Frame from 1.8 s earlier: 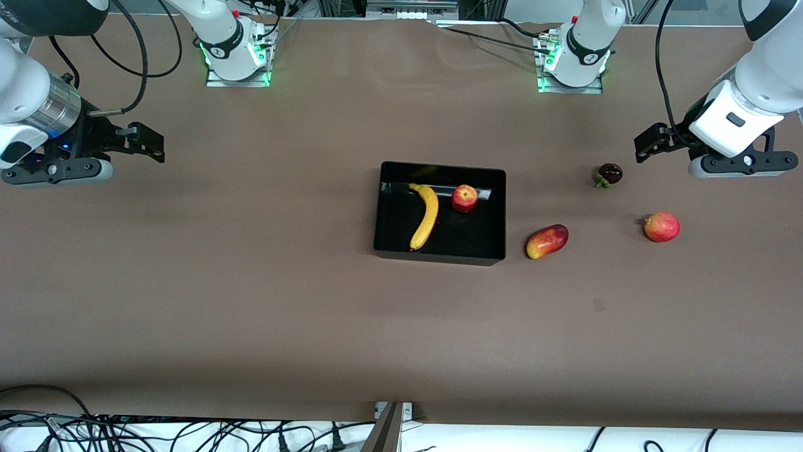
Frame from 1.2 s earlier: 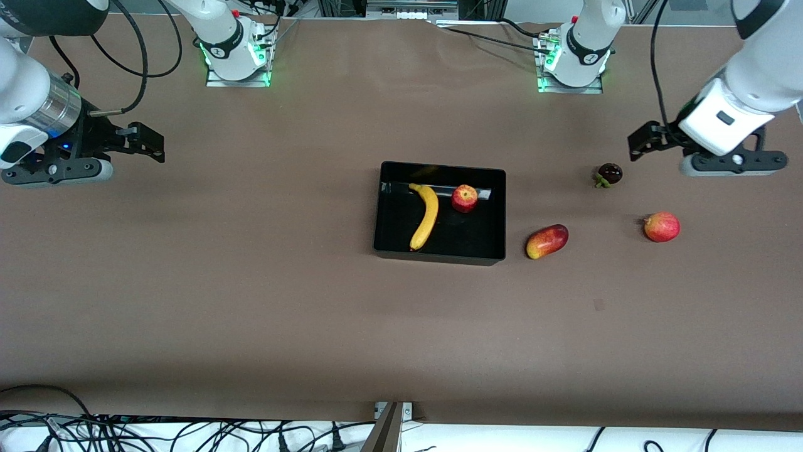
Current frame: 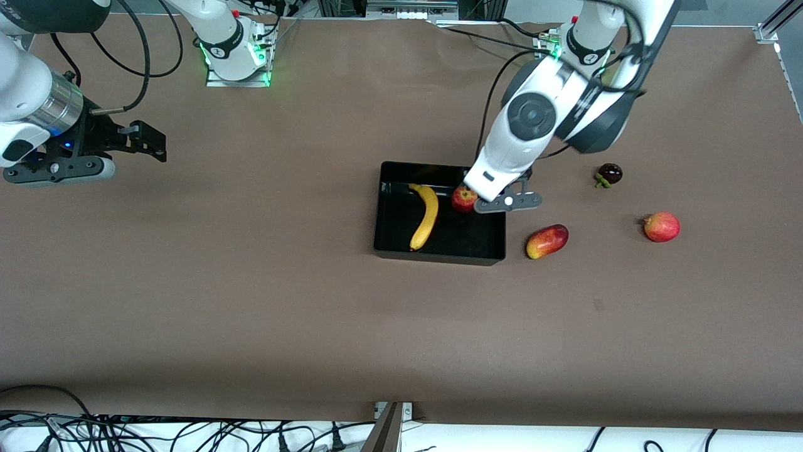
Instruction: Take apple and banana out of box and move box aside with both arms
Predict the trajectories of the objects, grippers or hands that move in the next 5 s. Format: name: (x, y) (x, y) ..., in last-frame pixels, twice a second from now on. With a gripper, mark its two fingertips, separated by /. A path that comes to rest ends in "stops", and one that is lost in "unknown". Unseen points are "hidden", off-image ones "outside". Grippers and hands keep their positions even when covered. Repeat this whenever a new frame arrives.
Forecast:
red apple: (464, 197) hidden hidden hidden hidden hidden hidden (570, 193) stops
robot's left gripper: (470, 185)/(508, 182) (453, 191)/(486, 188) (447, 194)/(479, 192) (450, 198)/(473, 196) (490, 198)/(517, 197) (565, 176)/(592, 181) (562, 186)/(586, 191) (558, 189)/(589, 197) (548, 184)/(584, 193) (447, 195)/(482, 201) (416, 208)/(447, 215)

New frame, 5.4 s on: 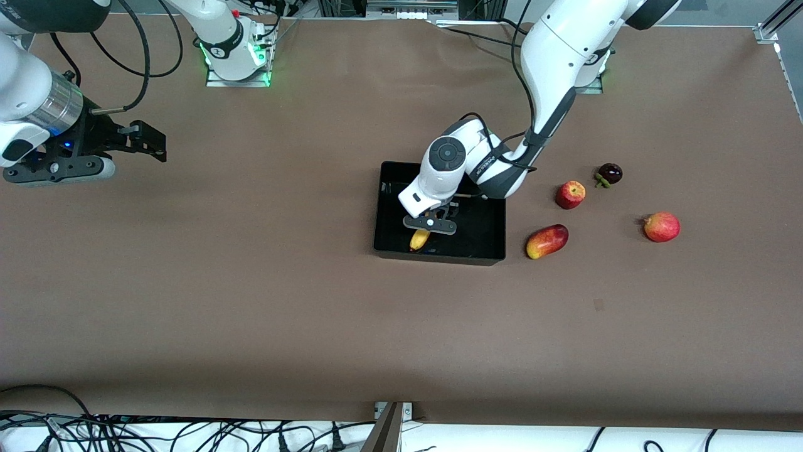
yellow banana: (427, 215) (423, 217) (443, 210) (520, 218) (606, 232) stops
black box: (440, 212) (440, 212) (440, 213) (440, 213) (440, 213) (440, 213) (440, 213) (441, 214) (441, 216) (413, 228) (324, 232)
robot's left gripper: (414, 211)/(440, 216) (418, 217)/(430, 218) (440, 203)/(453, 203) (525, 219)/(540, 222) (613, 233)/(625, 239) (602, 233)/(614, 241) (612, 229)/(643, 247) (627, 192)/(668, 207) (648, 167)/(697, 179) (643, 165)/(693, 167) (655, 164)/(706, 164)
robot's right gripper: (113, 163)/(162, 158) (113, 163)/(162, 158) (113, 163)/(163, 158) (136, 165)/(185, 156) (191, 172)/(236, 159) (288, 178)/(329, 170) (353, 192)/(389, 194) (374, 199)/(403, 201) (379, 204)/(383, 205) (353, 214)/(355, 215) (253, 225)/(255, 225)

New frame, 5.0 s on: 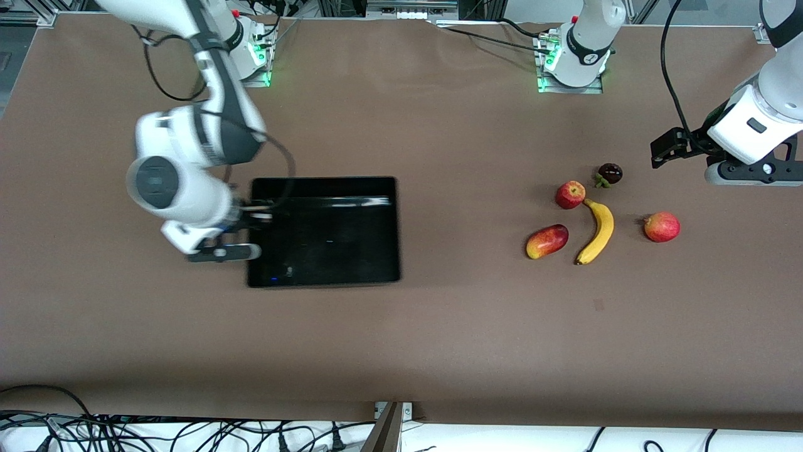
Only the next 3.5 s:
black box: (324, 232) (243, 212) stops
robot's right gripper: (253, 225)/(255, 225) (182, 211)/(183, 210) (183, 208)/(184, 208) (184, 208)/(186, 208) (169, 216)/(192, 214) (136, 199)/(174, 191) (120, 152)/(166, 144) (110, 148)/(158, 139)

